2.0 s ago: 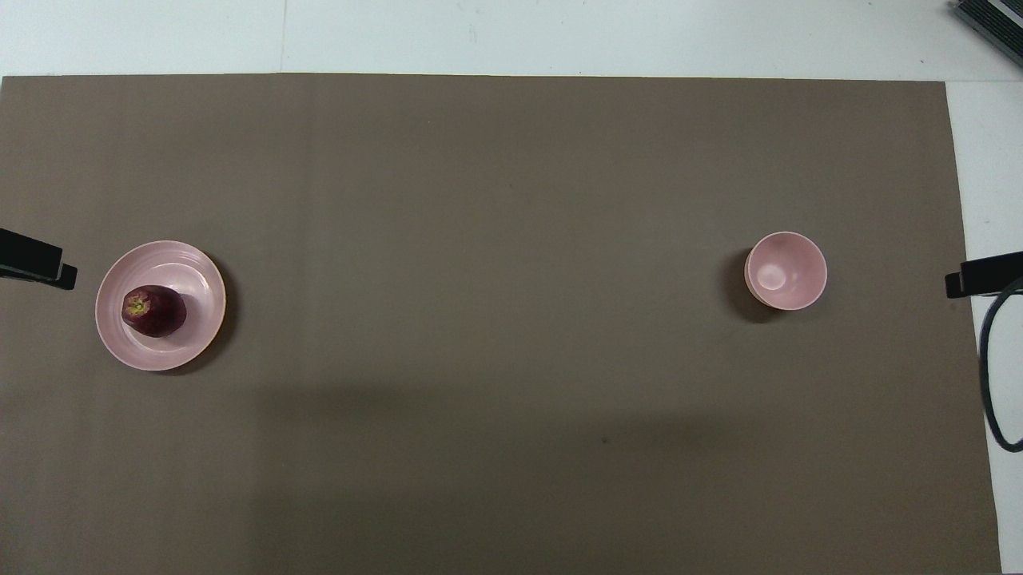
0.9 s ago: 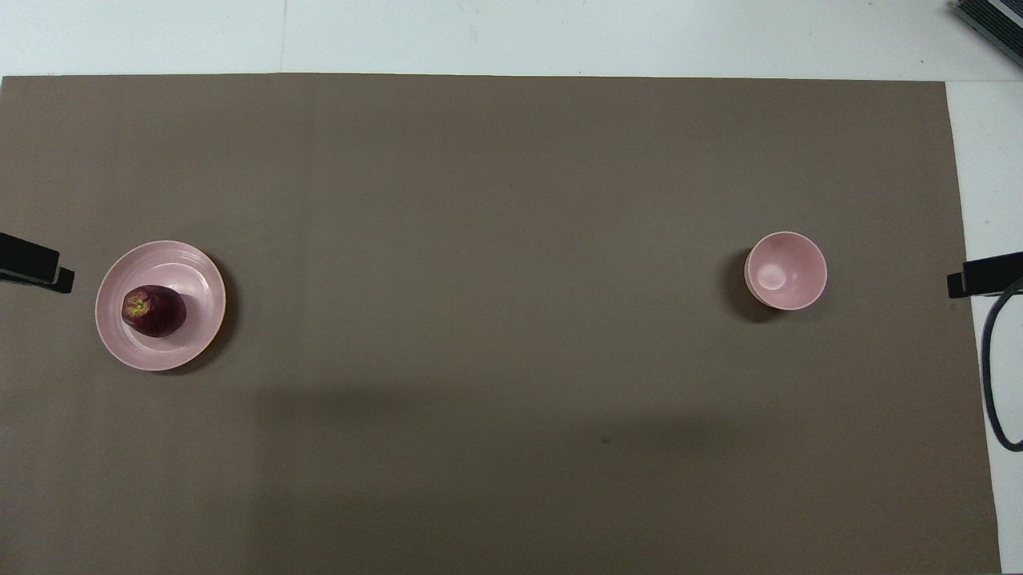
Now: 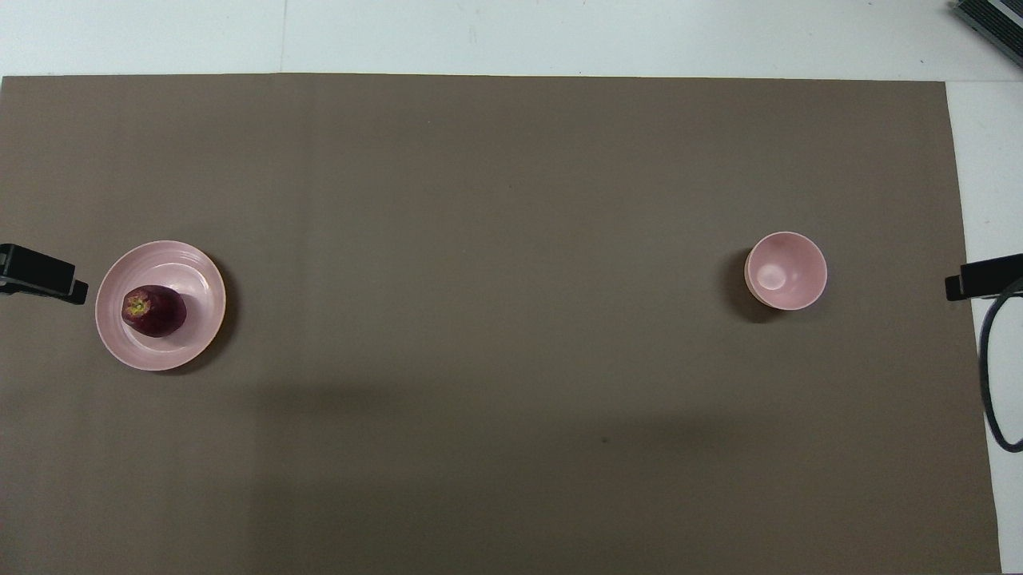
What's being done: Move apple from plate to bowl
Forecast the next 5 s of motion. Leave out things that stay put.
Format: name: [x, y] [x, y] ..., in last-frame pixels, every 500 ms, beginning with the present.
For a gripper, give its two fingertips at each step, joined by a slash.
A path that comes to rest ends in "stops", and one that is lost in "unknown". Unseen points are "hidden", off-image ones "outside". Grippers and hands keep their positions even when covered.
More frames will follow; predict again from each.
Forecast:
dark red apple: [153, 310] [153, 310] [153, 310] [153, 310] [153, 310] [153, 307] [155, 307] [156, 307] [163, 315] [165, 352] [219, 358]
robot's left gripper: [76, 293]/outside [97, 298]/[21, 293] [136, 313]/[69, 308] [169, 321]/[110, 318] [183, 314]/[126, 310] [179, 311]/[133, 307] [182, 309]/[136, 304] [182, 310]/[136, 305] [189, 319]/[143, 313] [189, 366]/[145, 357] [219, 364]/[171, 362]
robot's right gripper: outside/[954, 289] outside/[954, 289] outside/[954, 290] outside/[954, 290] outside/[954, 290] outside/[954, 290] outside/[952, 292] outside/[946, 310] outside/[946, 314] outside/[946, 314] [1020, 308]/[941, 313]

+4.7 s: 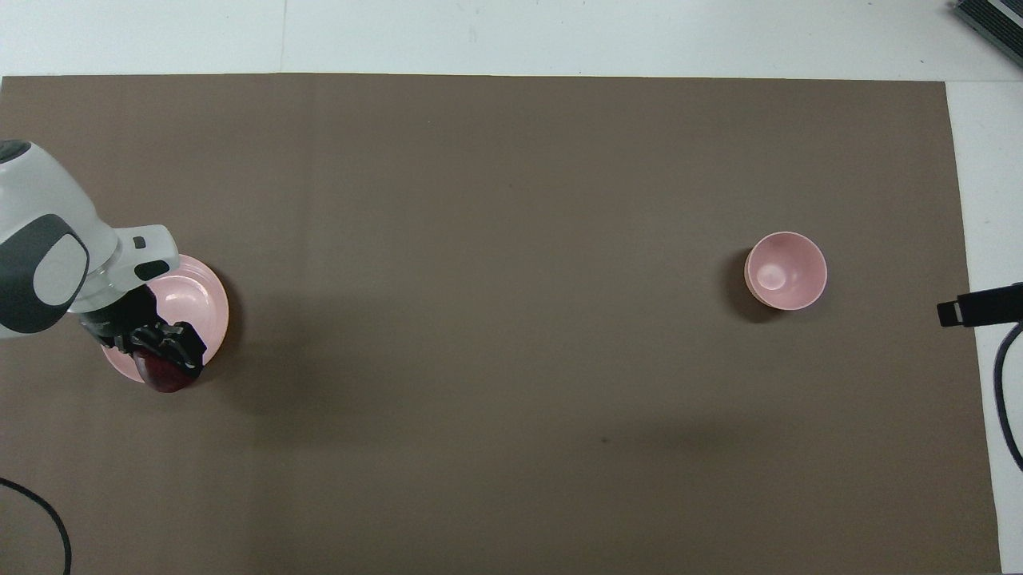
dark red apple: [166, 364] [246, 354] [326, 344] [435, 333] [565, 320] [647, 302] [709, 297] [751, 308] [787, 324] [797, 323] [798, 323]
robot's left gripper: [192, 371]/[147, 362] [247, 358]/[199, 363] [339, 334]/[293, 363] [475, 325]/[433, 365] [591, 298]/[556, 349] [671, 270]/[652, 333] [723, 258]/[725, 326] [753, 277]/[762, 344] [789, 289]/[802, 358] [797, 284]/[812, 353] [798, 282]/[812, 352]
robot's right gripper: outside/[946, 314] [1016, 311]/[942, 313] [962, 311]/[904, 311] [857, 294]/[826, 282] [808, 289]/[802, 265] [788, 291]/[797, 267] [777, 299]/[785, 280] [768, 302]/[775, 284] [759, 304]/[765, 287] [770, 315]/[780, 298] [771, 323]/[783, 306]

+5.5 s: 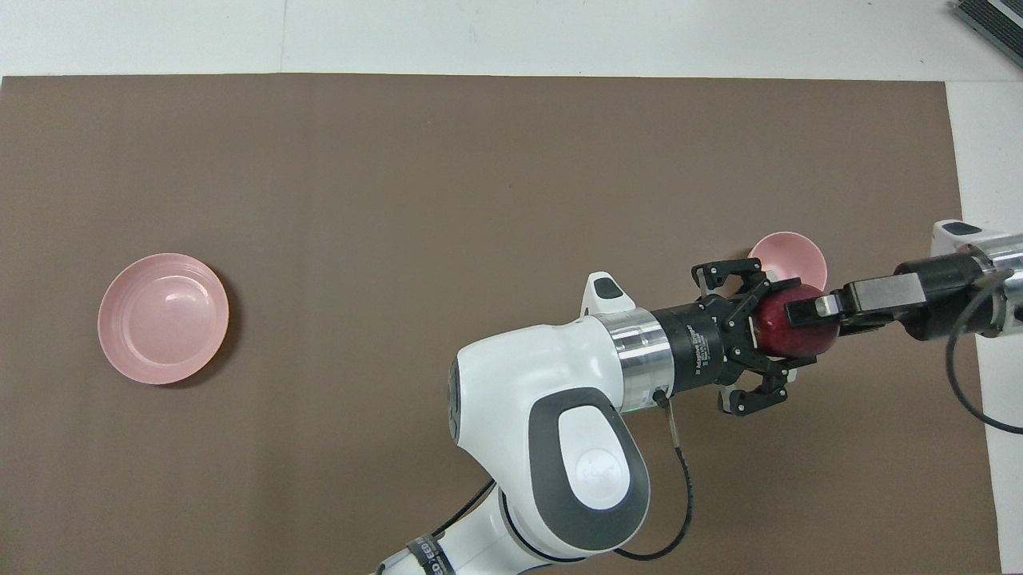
dark red apple: [794, 321] [793, 321] [796, 315] [813, 304] [828, 286] [824, 261] [815, 253] [801, 259] [795, 265] [790, 267] [785, 265]
robot's left gripper: [796, 281]/[811, 350] [790, 274]/[808, 360] [785, 268]/[801, 355] [721, 257]/[724, 338] [635, 269]/[614, 343] [563, 300]/[521, 358] [450, 292]/[396, 336] [358, 310]/[292, 333] [266, 321]/[198, 320] [226, 308]/[156, 304] [229, 300]/[158, 295]
robot's right gripper: [771, 331]/[781, 315] [766, 331]/[775, 317] [772, 327]/[775, 312] [807, 313]/[793, 303] [847, 286]/[805, 293] [855, 247]/[803, 271] [845, 238]/[795, 264] [830, 248]/[779, 273] [824, 255]/[775, 279] stops

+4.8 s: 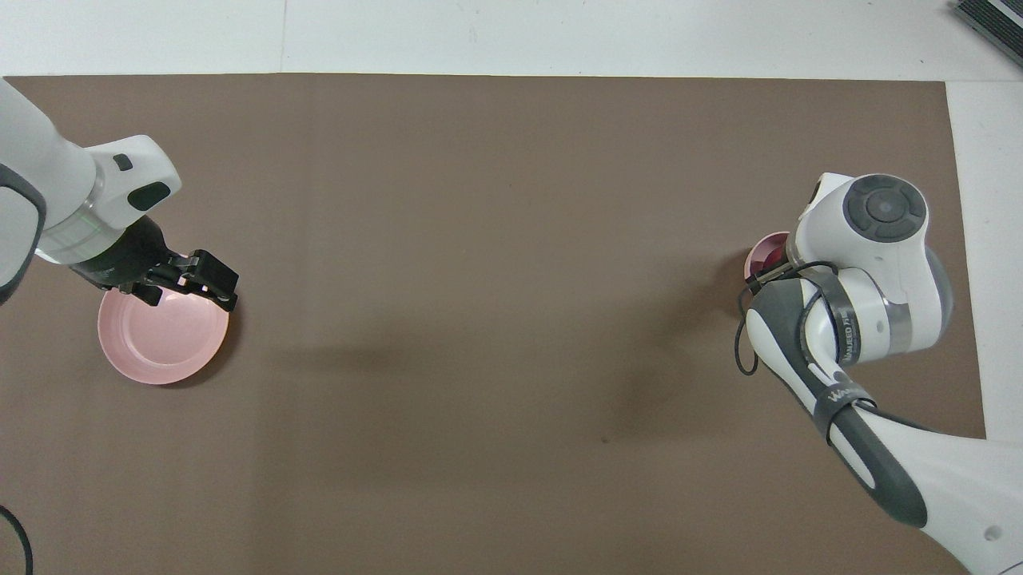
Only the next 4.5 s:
robot's left gripper: [228, 302]/[157, 298] [215, 290]/[139, 286] [150, 315]/[63, 312] [118, 319]/[27, 319] [118, 271]/[28, 272] stops
robot's right gripper: [817, 260]/[770, 282] [822, 258]/[767, 282] [833, 251]/[775, 273] [862, 240]/[795, 259] [960, 255]/[876, 268] [996, 280]/[909, 290] outside/[955, 298] outside/[952, 298] outside/[941, 296] outside/[936, 287]

